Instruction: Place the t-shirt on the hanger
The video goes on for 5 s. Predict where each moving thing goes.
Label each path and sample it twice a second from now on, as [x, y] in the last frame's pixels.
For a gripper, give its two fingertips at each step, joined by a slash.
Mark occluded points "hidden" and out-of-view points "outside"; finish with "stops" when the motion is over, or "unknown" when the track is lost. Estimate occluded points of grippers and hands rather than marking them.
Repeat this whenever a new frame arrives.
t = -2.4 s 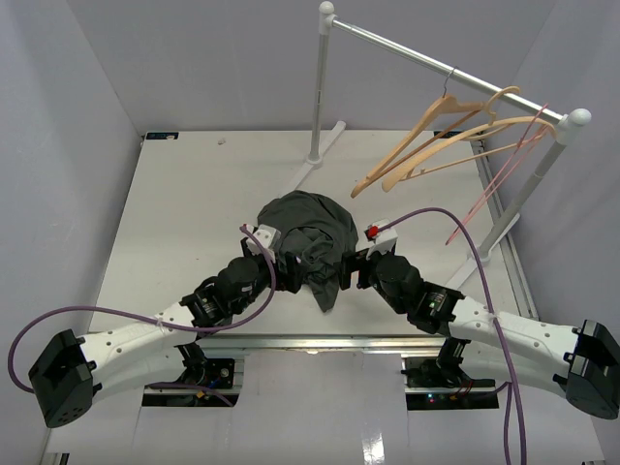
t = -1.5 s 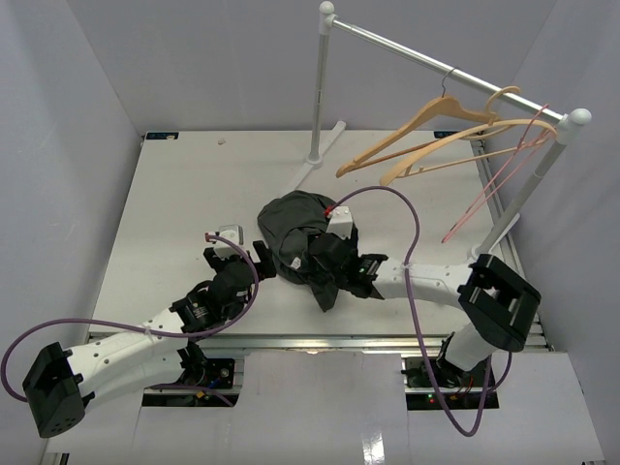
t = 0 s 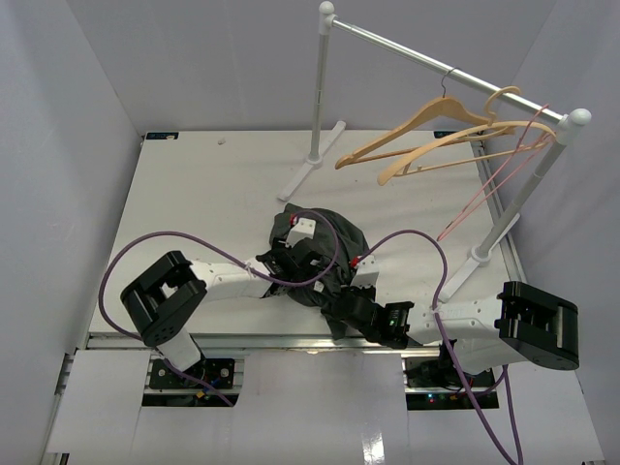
robot's left gripper: [282, 261]/[305, 266] [277, 257]/[301, 261] [276, 247]/[301, 251] [281, 255]/[304, 260] [279, 256]/[302, 261] [282, 253]/[302, 257] [284, 256]/[290, 258] [285, 256]/[297, 257] [288, 261]/[300, 263] [293, 261]/[293, 261] [295, 245]/[295, 245]
robot's right gripper: [344, 293]/[346, 293] [345, 293]/[347, 292] [352, 292]/[354, 292] [352, 292]/[354, 291] [352, 292]/[354, 291] [353, 292]/[356, 292] [354, 292]/[356, 292] [354, 293]/[357, 293] [354, 293]/[357, 292] [354, 292]/[358, 292] [351, 260]/[360, 260]

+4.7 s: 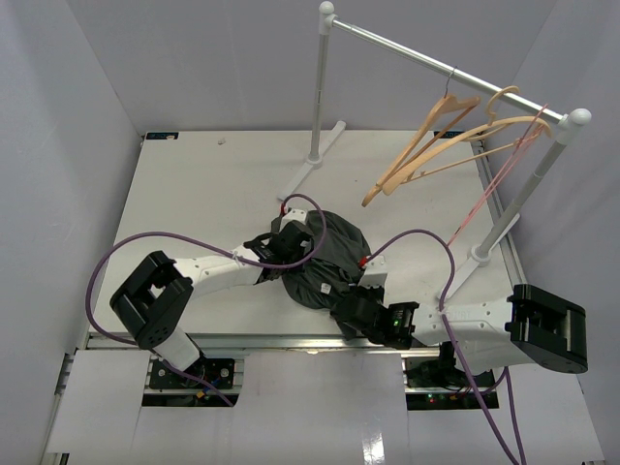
wooden hanger with metal hook: [427, 133] [428, 132] [428, 131] [428, 130] [428, 129] [427, 128] [427, 128] [427, 128] [427, 129] [417, 128] [399, 129]
robot's left gripper: [295, 261]/[295, 261] [294, 238]/[294, 238] [277, 259]/[277, 259] [274, 250]/[274, 250] [276, 252]/[276, 252] [277, 253]/[277, 253] stops
robot's right gripper: [354, 290]/[358, 290] [351, 258]/[364, 259] [331, 225]/[351, 223] [347, 160]/[375, 163] [387, 130]/[418, 141] [386, 137]/[420, 150] [379, 141]/[411, 153] [379, 146]/[407, 156] [385, 149]/[407, 157] [393, 152]/[404, 156] [403, 145]/[407, 146]

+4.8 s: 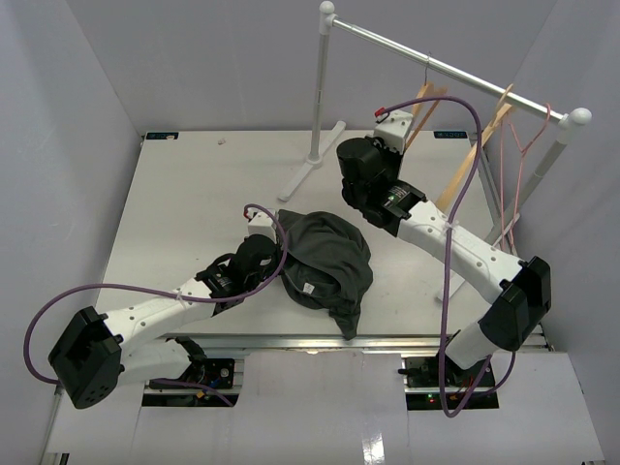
wooden hanger with metal hook: [411, 127] [385, 131] [359, 135] [334, 133] [343, 102] [354, 101] [372, 90] [352, 97] [326, 105] [297, 141] [304, 144]
robot's right gripper: [399, 150]/[402, 151] [410, 139]/[414, 140] [379, 145]/[383, 145] [308, 166]/[311, 165] [326, 129]/[328, 128] [352, 133]/[355, 131] [360, 116]/[363, 115] [333, 134]/[337, 133] [330, 140]/[334, 139] [328, 159]/[333, 157] [297, 201]/[302, 197]

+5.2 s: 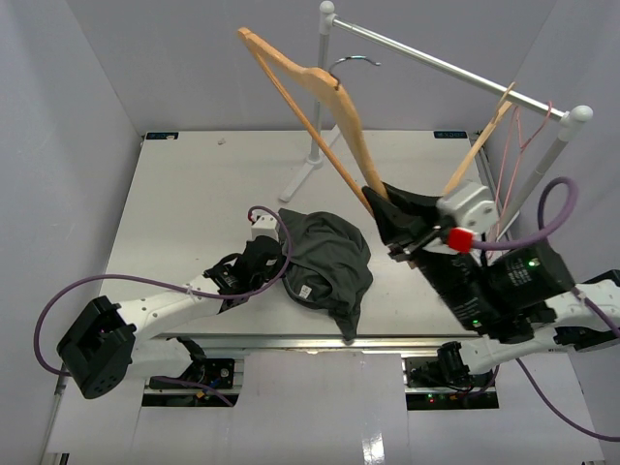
dark grey t-shirt: [325, 264] [321, 262] [313, 259] [313, 259] [313, 259] [312, 259] [312, 259] [308, 259] [302, 259] [291, 257] [287, 253]
wooden hanger with metal hook: [327, 124] [342, 203] [339, 262] [336, 261] [331, 258] [327, 260] [315, 260] [306, 250] [300, 247] [294, 235] [299, 231]
robot's left gripper: [280, 258]/[280, 258] [268, 232]/[268, 232] [263, 216]/[263, 216] [263, 218]/[263, 218] [262, 219]/[262, 219] [261, 220]/[261, 220] [267, 217]/[267, 217] [275, 210]/[275, 210] [279, 209]/[279, 209] [280, 194]/[280, 194] [290, 202]/[290, 202]
robot's right gripper: [361, 185]/[366, 181] [367, 250]/[371, 247] [363, 290]/[366, 288] [357, 293]/[360, 290] [354, 288]/[357, 285] [353, 287]/[356, 284] [344, 289]/[347, 286] [331, 271]/[334, 268] [321, 270]/[324, 268] [314, 258]/[317, 255] [316, 246]/[319, 244]

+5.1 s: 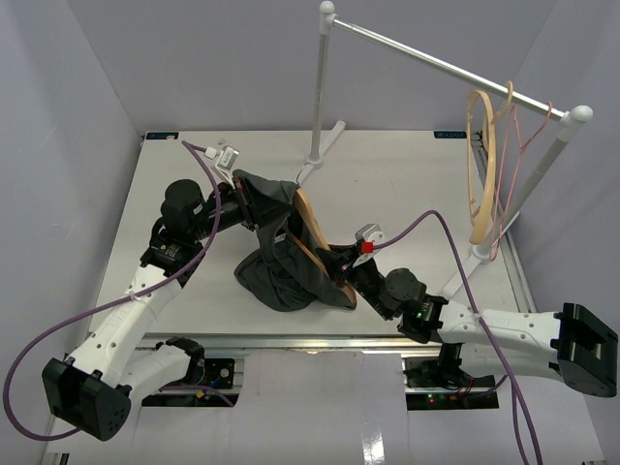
dark grey t-shirt: [286, 252] [287, 260] [289, 270] [288, 279] [282, 290] [281, 294] [278, 296] [277, 293] [275, 286] [272, 281] [271, 280]
wooden hanger with metal hook: [300, 230] [309, 242] [319, 256] [307, 269] [303, 278] [298, 281] [294, 277] [289, 260] [287, 241] [288, 234] [292, 232]
robot's left gripper: [292, 207]/[294, 207] [272, 211]/[290, 224] [264, 179]/[279, 209] [273, 221]/[280, 253] [289, 234]/[288, 261] [298, 260]/[298, 267] [294, 266]/[294, 269] [290, 239]/[291, 242] [279, 225]/[281, 227] [272, 220]/[274, 222] [269, 222]/[271, 224]
robot's right gripper: [318, 246]/[320, 244] [342, 255]/[344, 253] [336, 278]/[338, 275] [332, 291]/[334, 288] [331, 299]/[332, 296] [328, 298]/[329, 295] [325, 294]/[329, 282] [336, 265]/[355, 245] [320, 266]/[339, 252] [312, 269]/[329, 256] [312, 266]/[327, 256]

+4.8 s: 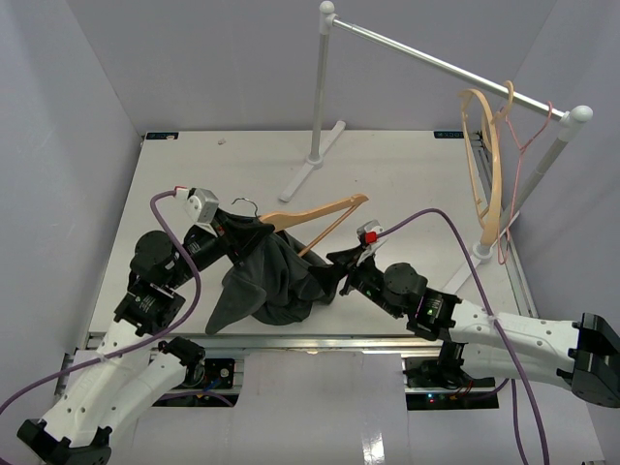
wooden hanger with metal hook: [290, 232] [294, 233] [300, 235] stops
robot's right gripper: [309, 267]/[326, 255] [325, 259]/[339, 252] [317, 259]/[327, 254] [308, 269]/[315, 264] [302, 275]/[315, 268] [303, 272]/[321, 268] [322, 264]/[336, 262] [324, 265]/[329, 264] [309, 274]/[316, 271] [299, 278]/[309, 273] [293, 278]/[303, 273]

